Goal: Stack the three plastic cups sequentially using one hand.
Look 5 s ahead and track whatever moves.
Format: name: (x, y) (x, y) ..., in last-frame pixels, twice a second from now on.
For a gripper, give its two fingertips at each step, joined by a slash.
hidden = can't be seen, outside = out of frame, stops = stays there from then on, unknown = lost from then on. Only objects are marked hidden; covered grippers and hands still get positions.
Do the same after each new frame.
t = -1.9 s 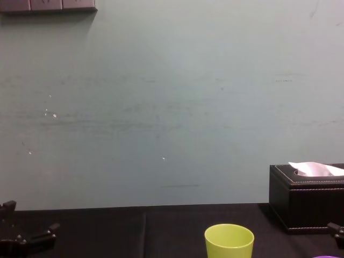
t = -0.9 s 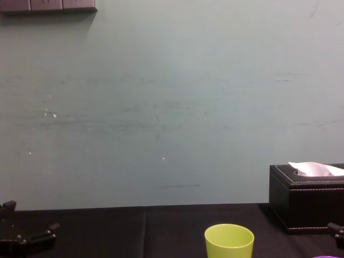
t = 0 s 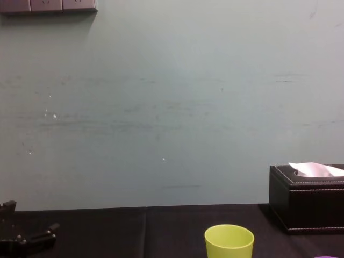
purple plastic cup: (326, 257) (326, 257) (326, 257) (326, 257) (326, 257) (326, 257) (326, 257) (325, 257) (323, 257) (318, 248) (292, 216)

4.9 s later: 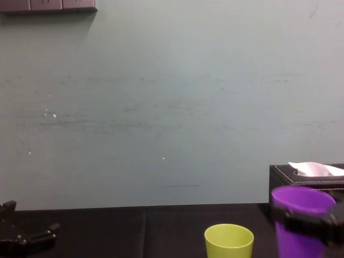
purple plastic cup: (302, 224) (250, 185) (237, 199) (224, 213) (228, 222) (229, 228) (229, 234) (230, 240) stops
right gripper: (274, 212)/(312, 197) (226, 170)/(260, 160) (213, 186)/(246, 175) (200, 203)/(232, 190) (203, 214)/(235, 200) (204, 222)/(236, 207) (204, 230)/(237, 213) (202, 231)/(236, 211) (207, 216)/(244, 197) (250, 224)/(286, 203) outside

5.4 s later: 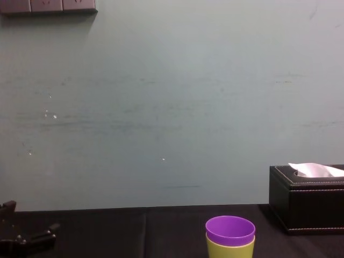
blue plastic cup: hidden hidden hidden hidden hidden hidden hidden hidden (224, 233) (222, 197) (225, 184)
right gripper: outside outside outside outside outside outside outside outside (198, 234)/(230, 211) (199, 184)/(229, 168) (202, 169)/(232, 157)

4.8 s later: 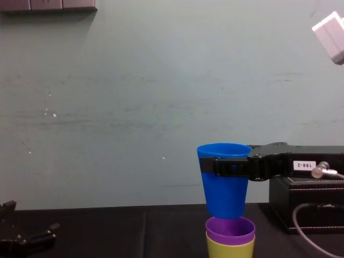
blue plastic cup: (225, 180) (226, 191) (227, 203) (226, 217) (226, 226) (226, 228) (227, 229) (230, 234) stops
right gripper: (202, 164)/(232, 153) (203, 177)/(232, 165) (204, 189)/(232, 177) (203, 207)/(230, 191) (203, 217)/(230, 200) (204, 220)/(231, 203) (203, 220)/(231, 201) (203, 217)/(233, 198) (228, 205)/(262, 189) (259, 192)/(297, 180) (272, 217)/(313, 203)

